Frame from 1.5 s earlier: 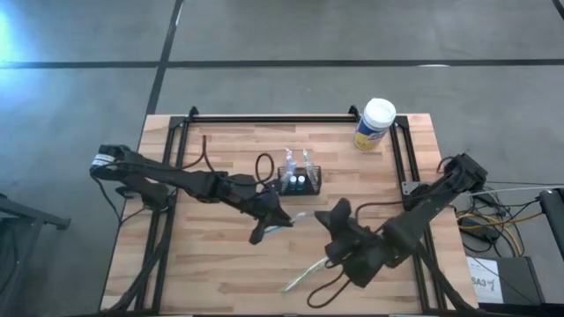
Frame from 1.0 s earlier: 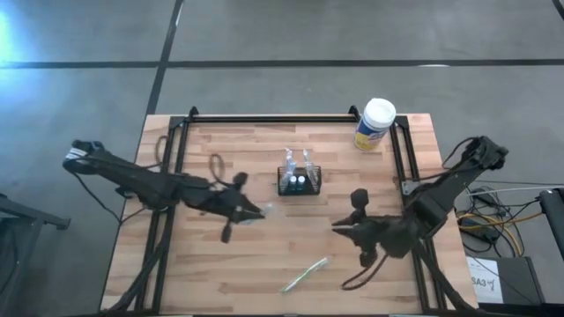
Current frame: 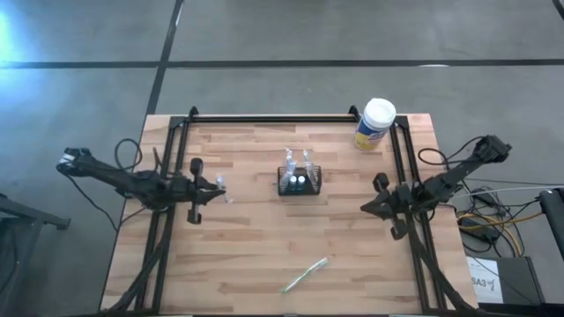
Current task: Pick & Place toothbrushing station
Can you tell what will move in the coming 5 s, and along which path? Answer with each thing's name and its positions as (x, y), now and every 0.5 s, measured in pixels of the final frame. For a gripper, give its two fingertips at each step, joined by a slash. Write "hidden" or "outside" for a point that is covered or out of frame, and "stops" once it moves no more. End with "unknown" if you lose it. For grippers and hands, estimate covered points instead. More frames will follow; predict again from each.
blue wrapped toothbrush: (223, 189) (217, 184) (211, 179) (214, 188) (217, 190) (218, 190) (217, 190) (217, 190) (217, 188) (222, 182) (254, 183)
robot's left gripper: (224, 188)/(224, 190) (218, 190)/(218, 192) (218, 181)/(218, 183) (220, 192)/(220, 193) (221, 193)/(221, 194) (221, 193)/(221, 195) (222, 193)/(221, 195) (222, 193)/(221, 195) (222, 191)/(222, 192) (228, 182)/(228, 183) (258, 182)/(258, 184)
robot's right gripper: (361, 209)/(361, 209) (359, 208)/(359, 208) (360, 205)/(360, 205) (360, 205)/(360, 205) (359, 200)/(359, 200) stops

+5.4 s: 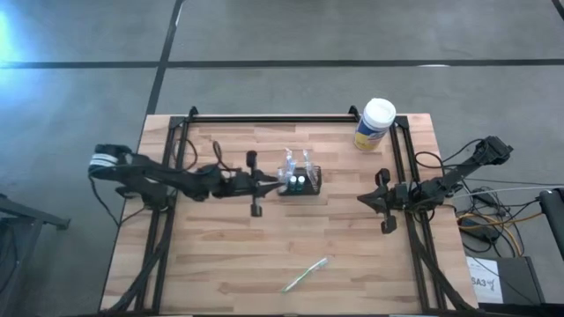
robot's left gripper: (283, 180)/(283, 181) (291, 171)/(291, 172) (293, 175)/(294, 176) (293, 173)/(293, 174) (290, 174)/(291, 175) (288, 177)/(288, 179) (288, 181)/(289, 186) (288, 176)/(290, 192) (278, 164)/(279, 184) (253, 201)/(242, 221) (236, 221)/(232, 233)

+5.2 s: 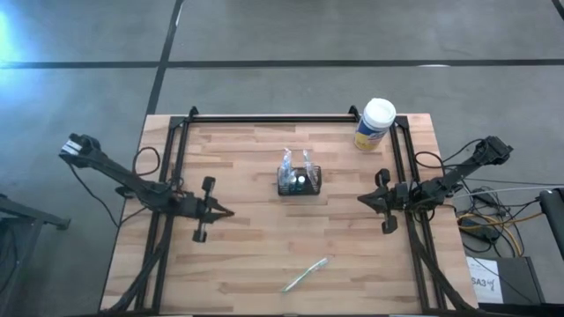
robot's left gripper: (233, 214)/(233, 216) (230, 207)/(229, 208) (232, 206)/(232, 207) (234, 205)/(234, 205) (234, 207)/(234, 207) (233, 217)/(233, 217) (237, 217)/(237, 217) (243, 221)/(243, 221) (252, 227)/(252, 227) (274, 241)/(274, 241) (296, 259)/(296, 264)

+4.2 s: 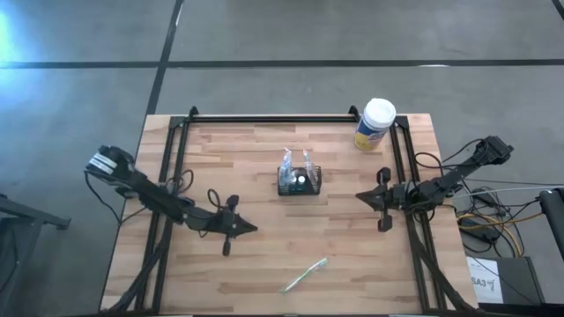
green wrapped toothbrush: (305, 275) (305, 275) (305, 275) (305, 275) hidden hidden (304, 261) (309, 254) (278, 231) (248, 218) (236, 215)
robot's left gripper: (257, 230)/(257, 230) (282, 243)/(282, 244) (303, 264)/(303, 273) (309, 265)/(309, 275) (303, 258)/(302, 268) (301, 258)/(300, 263) (303, 258)/(302, 260) (307, 254)/(306, 255) (298, 233)/(297, 234) (252, 216)/(252, 217) (244, 213)/(244, 214)

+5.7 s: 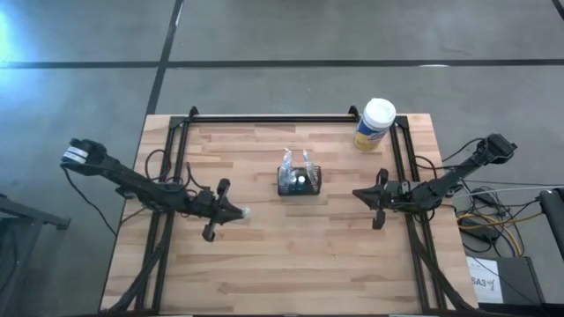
green wrapped toothbrush: (236, 215) (242, 210) (255, 214) (291, 223) (299, 225) (292, 224) stops
robot's left gripper: (245, 214)/(245, 215) (251, 210)/(251, 211) (265, 213)/(264, 214) (298, 221)/(298, 222) (307, 225)/(307, 226) (300, 223)/(300, 224) stops
robot's right gripper: (352, 192)/(352, 192) (352, 190)/(352, 190) (354, 193)/(354, 193) (342, 213)/(342, 208) (317, 224)/(318, 209) (329, 213)/(329, 212) (330, 213)/(330, 212) (330, 222)/(329, 206) (329, 223)/(328, 207) (329, 216)/(329, 213) (329, 222)/(328, 210)

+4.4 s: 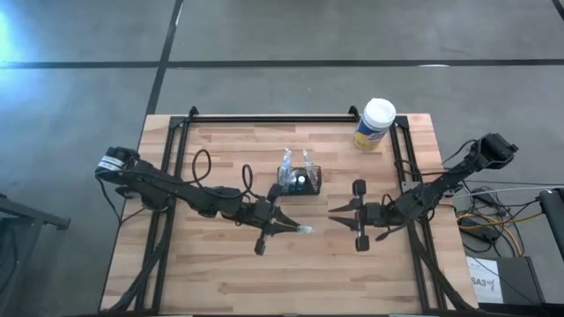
green wrapped toothbrush: (290, 226) (290, 226) (289, 226) (289, 226) (288, 226) (288, 226) (289, 225) (292, 224) (300, 221) (314, 214) (320, 212)
robot's left gripper: (300, 226)/(300, 228) (300, 226)/(299, 228) (298, 227)/(298, 228) (298, 227)/(298, 228) (298, 227)/(297, 228) (298, 227)/(297, 229) (298, 227)/(297, 228) (301, 223)/(301, 224) (307, 223)/(307, 225) (323, 212)/(323, 213) (328, 210)/(328, 211)
robot's right gripper: (329, 217)/(329, 212) (329, 219)/(329, 210) (329, 227)/(327, 209) (328, 221)/(327, 214) (328, 223)/(327, 215) (328, 227)/(327, 212) (328, 221)/(328, 215) (332, 230)/(329, 216) (329, 222)/(326, 201) (331, 223)/(327, 203) (329, 217)/(327, 207)

